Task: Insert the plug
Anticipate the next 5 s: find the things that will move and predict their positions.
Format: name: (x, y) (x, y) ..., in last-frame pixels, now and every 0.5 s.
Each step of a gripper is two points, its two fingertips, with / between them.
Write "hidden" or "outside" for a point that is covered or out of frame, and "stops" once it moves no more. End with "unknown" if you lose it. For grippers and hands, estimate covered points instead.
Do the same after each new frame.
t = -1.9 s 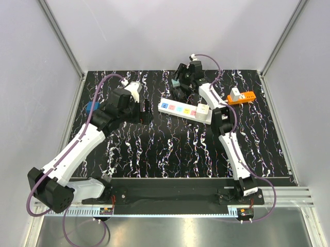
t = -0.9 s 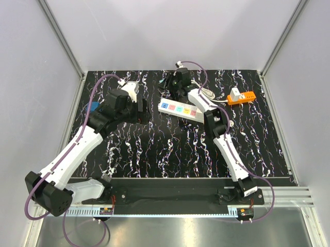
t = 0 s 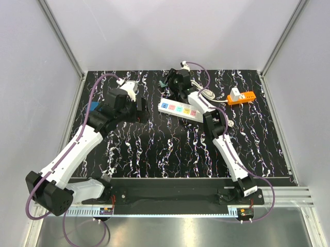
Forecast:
small teal plug: (162, 84) (159, 85) (152, 86) (152, 87) (152, 87) (152, 87) (152, 87) (153, 87) (156, 90) (156, 96) (147, 106)
robot's left gripper: (132, 113)/(150, 115) (132, 113)/(150, 115) (132, 112)/(149, 114) (127, 110)/(145, 111) (123, 85)/(141, 83) (136, 75)/(151, 74) (139, 82)/(147, 78) (149, 82)/(155, 77) (153, 86)/(159, 84) (153, 90)/(161, 91) (145, 100)/(152, 102)
robot's right gripper: (161, 78)/(168, 81) (158, 80)/(163, 83) (151, 86)/(155, 88) (146, 85)/(152, 86) (185, 72)/(196, 70) (210, 111)/(221, 110) (208, 109)/(219, 109) (207, 108)/(219, 108) (209, 109)/(221, 108) (212, 112)/(223, 110) (212, 112)/(223, 111)

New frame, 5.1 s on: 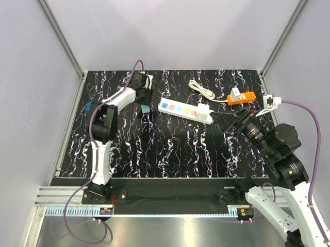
small teal plug: (145, 108) (145, 109) (145, 111) hidden hidden hidden (171, 138) (170, 137) (167, 135) (165, 128) (166, 118)
robot's left gripper: (143, 103)/(151, 105) (135, 105)/(148, 106) (137, 111)/(149, 110) (142, 110)/(148, 109) (153, 117)/(159, 119) (165, 134)/(170, 139) (166, 137)/(171, 143) (166, 136)/(171, 142) (165, 135)/(170, 141) (158, 123)/(167, 131) (163, 118)/(164, 123)
robot's right gripper: (211, 112)/(222, 111) (210, 116)/(220, 116) (212, 118)/(221, 118) (211, 119)/(221, 119) (188, 119)/(199, 121) (171, 125)/(177, 126) (166, 135)/(175, 136) (167, 138)/(173, 138) (167, 138)/(169, 138) (169, 124)/(170, 123) (169, 120)/(169, 118)

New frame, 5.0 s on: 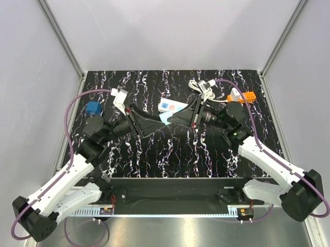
small teal plug: (166, 118) (168, 116) (170, 112) (170, 104) (172, 95) (174, 95) hidden (176, 107) (176, 108) hidden hidden
white power strip with coloured sockets: (186, 112) (186, 112) (186, 112) (186, 112) (186, 112) (186, 112) (185, 112) (179, 114) (172, 117) (170, 121) (169, 123)
robot's left gripper: (163, 118)/(164, 123) (167, 119)/(167, 120) (167, 113)/(169, 114) (165, 111)/(168, 111) (168, 93)/(172, 94) (169, 94)/(172, 98) (173, 98)/(174, 103) (174, 103)/(175, 107) (169, 107)/(170, 111) (167, 115)/(168, 120) (168, 113)/(169, 117)
robot's right gripper: (169, 120)/(169, 118) (169, 120)/(169, 119) (179, 120)/(187, 120) (186, 117)/(197, 116) (203, 104)/(215, 107) (207, 104)/(218, 108) (203, 106)/(213, 109) (198, 108)/(204, 110) (189, 112)/(194, 112) (186, 115)/(192, 114) (190, 109)/(201, 108)

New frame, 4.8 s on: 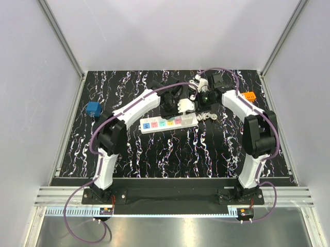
robot's left gripper: (169, 114)/(169, 118) (168, 115)/(168, 119) (168, 116)/(168, 120) (169, 117)/(169, 121) (171, 116)/(171, 120) (171, 116)/(171, 121) (173, 117)/(173, 121) (173, 116)/(173, 120) (172, 116)/(173, 119) (172, 116)/(172, 122) (170, 104)/(173, 118)
robot's right gripper: (187, 113)/(196, 112) (193, 107)/(205, 107) (196, 106)/(208, 106) (197, 106)/(209, 106) (198, 105)/(210, 106) (200, 107)/(211, 107) (201, 106)/(213, 107) (203, 101)/(215, 102) (205, 99)/(217, 100) (206, 98)/(218, 100) (206, 96)/(219, 98)

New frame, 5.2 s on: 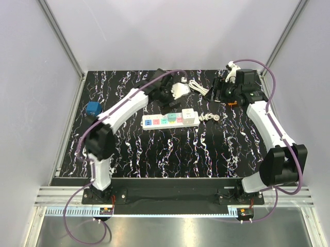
blue cube adapter: (93, 109) hidden (93, 109) (95, 110) (98, 114) (98, 114) (97, 112) (103, 102) (119, 87) (137, 79) (143, 83)
robot's left gripper: (164, 94)/(170, 110) (98, 78)/(116, 78) (72, 101)/(88, 94) (85, 107)/(99, 103) (98, 118)/(111, 113) (87, 111)/(102, 106) (89, 113)/(103, 109) (97, 113)/(106, 109) (121, 77)/(125, 71) (141, 84)/(140, 77) (146, 88)/(145, 81)
robot's right gripper: (206, 96)/(219, 98) (205, 103)/(218, 108) (203, 98)/(214, 102) (202, 101)/(212, 105) (200, 103)/(210, 107) (200, 105)/(210, 109) (200, 105)/(210, 109) (201, 104)/(211, 109) (173, 91)/(186, 90) (136, 100)/(152, 87) (136, 90)/(153, 76)

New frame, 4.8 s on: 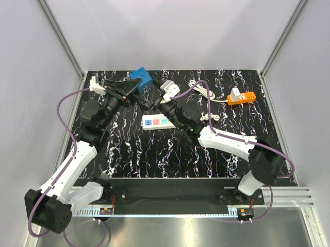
blue cube adapter: (141, 79) (146, 87) (162, 101) (170, 126) (168, 126) (166, 125) (167, 124) (165, 125) stops
robot's left gripper: (142, 86)/(140, 79) (147, 89)/(146, 83) (145, 100)/(153, 101) (151, 111)/(153, 126) (157, 116)/(157, 130) (163, 116)/(162, 126) (164, 114)/(164, 123) (167, 114)/(166, 122) (167, 115)/(166, 125) (167, 115)/(167, 127) (168, 116)/(168, 127)
robot's right gripper: (135, 95)/(151, 80) (139, 89)/(151, 78) (155, 110)/(164, 97) (168, 135)/(170, 123) (166, 134)/(165, 123) (164, 132)/(163, 121) (164, 130)/(163, 119) (163, 131)/(162, 121) stops

